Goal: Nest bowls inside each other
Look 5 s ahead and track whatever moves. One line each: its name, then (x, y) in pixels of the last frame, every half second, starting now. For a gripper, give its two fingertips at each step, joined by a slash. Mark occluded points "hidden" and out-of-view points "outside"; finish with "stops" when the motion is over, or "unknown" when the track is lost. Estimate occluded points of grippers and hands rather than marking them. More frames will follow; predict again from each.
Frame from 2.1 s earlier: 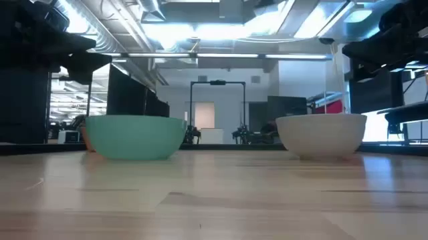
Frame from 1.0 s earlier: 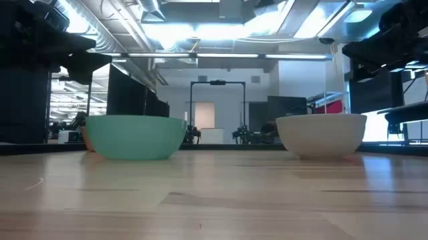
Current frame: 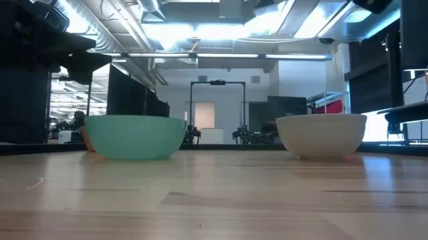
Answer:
pink bowl: hidden hidden hidden hidden hidden (333, 31) (242, 64) (229, 114) (231, 126) stops
robot's right gripper: outside outside outside outside outside (302, 42)/(302, 43) (232, 82)/(232, 82) (228, 108)/(228, 108) (232, 125)/(232, 125) (231, 124)/(231, 126) (225, 110)/(225, 114)

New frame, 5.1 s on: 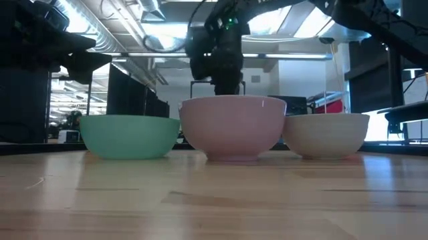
orange bowl: hidden hidden hidden hidden hidden hidden hidden hidden (153, 87) (208, 59) (233, 84)
robot's left gripper: (109, 59)/(94, 47) (109, 59)/(94, 46) (108, 20)/outside outside (114, 38)/(119, 33) (122, 100)/(128, 102) (125, 124)/(131, 127) (123, 132)/(124, 133) (154, 78)/(154, 78) (205, 55)/(205, 55) (222, 89)/(222, 89)
robot's right gripper: (224, 103)/(224, 107) (219, 45)/(218, 53) outside/(227, 4) outside outside outside outside outside outside (381, 16)/(376, 26) (396, 19)/(389, 31)

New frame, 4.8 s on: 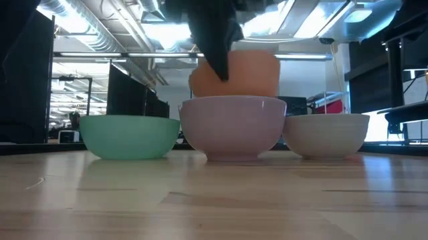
orange bowl: (234, 79) (231, 93) (234, 98) (234, 100) (233, 102) (231, 118) hidden hidden hidden hidden hidden
green bowl: (130, 137) (130, 137) (130, 137) (130, 137) (130, 137) (130, 137) (130, 137) (139, 117) (151, 92) (163, 68) (211, 77)
robot's left gripper: (224, 79)/(224, 79) (221, 92)/(220, 92) (220, 94)/(217, 94) (221, 95)/(216, 96) (221, 86)/(216, 85) (216, 73)/(212, 71) (171, 76)/(168, 75) (126, 104)/(119, 102) (124, 134)/(120, 135) (145, 72)/(145, 72) (226, 68)/(226, 68)

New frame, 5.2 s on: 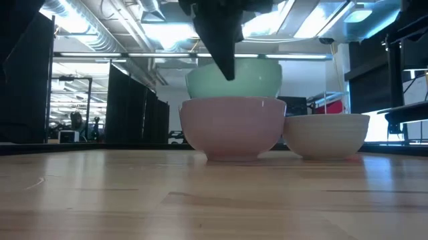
green bowl: (234, 85) (235, 103) (235, 108) (233, 106) (233, 102) stops
white bowl: (325, 136) (325, 136) (328, 136) (328, 136) (328, 136) (328, 136) (328, 136) (328, 136) (328, 129) (330, 118) (271, 41)
robot's left gripper: (230, 78)/(230, 78) (232, 95)/(232, 95) (229, 104)/(229, 104) (230, 98)/(228, 97) (220, 92)/(217, 89) (208, 40)/(207, 34) (137, 53)/(135, 51) (108, 74)/(104, 71) (105, 72)/(100, 69) stops
robot's right gripper: (398, 24)/(391, 35) (400, 24)/(392, 34) (401, 22)/(392, 34) (401, 22)/(392, 33) (401, 22)/(392, 33) (395, 18)/(386, 29) (362, 31)/(354, 43) (320, 94)/(318, 98) (320, 133)/(319, 134) (308, 101)/(308, 101) (252, 49)/(252, 49)

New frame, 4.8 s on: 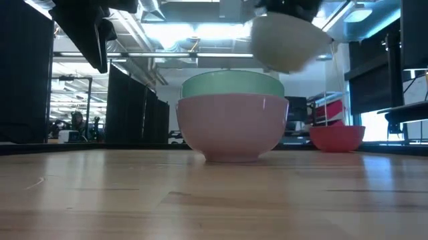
white bowl: (290, 43) (242, 39) (243, 45) (238, 65) (234, 85) (232, 97) stops
red bowl: (337, 138) (337, 138) (337, 138) (337, 138) (337, 138) (337, 138) (337, 138) (337, 138) (323, 136) (280, 79) (245, 54)
robot's left gripper: (106, 72)/(101, 68) (106, 72)/(101, 69) (106, 72)/(100, 69) (105, 72)/(99, 69) (105, 72)/(99, 70) (106, 72)/(99, 70) (104, 72)/(98, 69) (105, 72)/(97, 70) (103, 71)/(95, 69) (103, 72)/(97, 69) (96, 73)/(91, 71)
robot's right gripper: (281, 56)/(281, 56) (237, 60)/(237, 60) (236, 72)/(236, 72) (231, 83)/(231, 83) (231, 107)/(231, 107) (234, 99)/(234, 105) (272, 94)/(274, 96) (310, 122)/(315, 122) (317, 135)/(317, 135) (279, 80)/(279, 80) (248, 37)/(248, 37)

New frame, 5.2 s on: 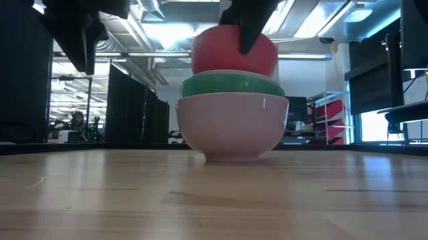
red bowl: (235, 56) (234, 73) (233, 84) stops
robot's left gripper: (92, 74)/(86, 72) (92, 72)/(85, 71) (92, 72)/(85, 70) (95, 71)/(87, 69) (95, 71)/(85, 67) outside outside outside outside (95, 85)/(95, 85) (135, 111)/(135, 111)
robot's right gripper: (244, 47)/(244, 47) (245, 60)/(245, 60) (244, 57)/(239, 62) outside outside outside outside/(373, 1) outside outside/(371, 2) outside/(389, 13) (412, 0)/(399, 17)

